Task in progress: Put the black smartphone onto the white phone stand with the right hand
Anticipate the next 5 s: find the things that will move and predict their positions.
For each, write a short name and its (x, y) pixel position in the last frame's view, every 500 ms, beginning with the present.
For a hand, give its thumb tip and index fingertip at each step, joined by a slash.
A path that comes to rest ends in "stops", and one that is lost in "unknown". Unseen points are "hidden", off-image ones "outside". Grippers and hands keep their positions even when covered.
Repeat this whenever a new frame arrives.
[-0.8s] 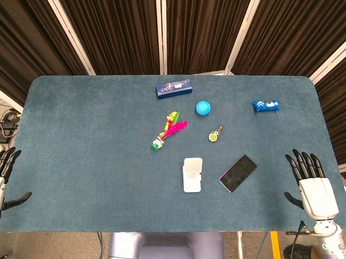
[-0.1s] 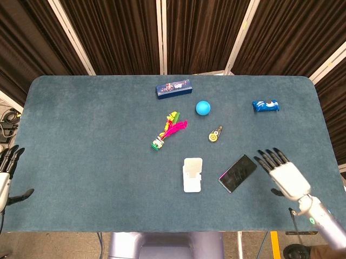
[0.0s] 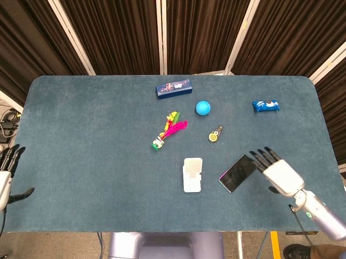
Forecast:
black smartphone: (237, 173) (237, 173) (237, 173) (237, 173) (239, 172) (240, 165) (231, 154) (212, 160) (202, 162) stops
right hand: (269, 188)/(252, 161) (246, 181)/(228, 168) (242, 178)/(222, 167) (243, 178)/(225, 169) (246, 177)/(229, 169) (247, 172)/(229, 163) (240, 161)/(218, 155) (223, 159)/(199, 157) (213, 158)/(197, 154) stops

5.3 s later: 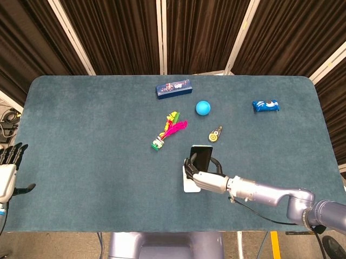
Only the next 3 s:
black smartphone: (200, 162) (198, 163) (197, 162) (195, 157) (195, 160) stops
right hand: (210, 158)/(196, 154) (209, 159)/(192, 156) (209, 159)/(185, 154) (208, 161)/(180, 159) (216, 158)/(189, 153) (245, 157)/(225, 139) (272, 162)/(260, 128)

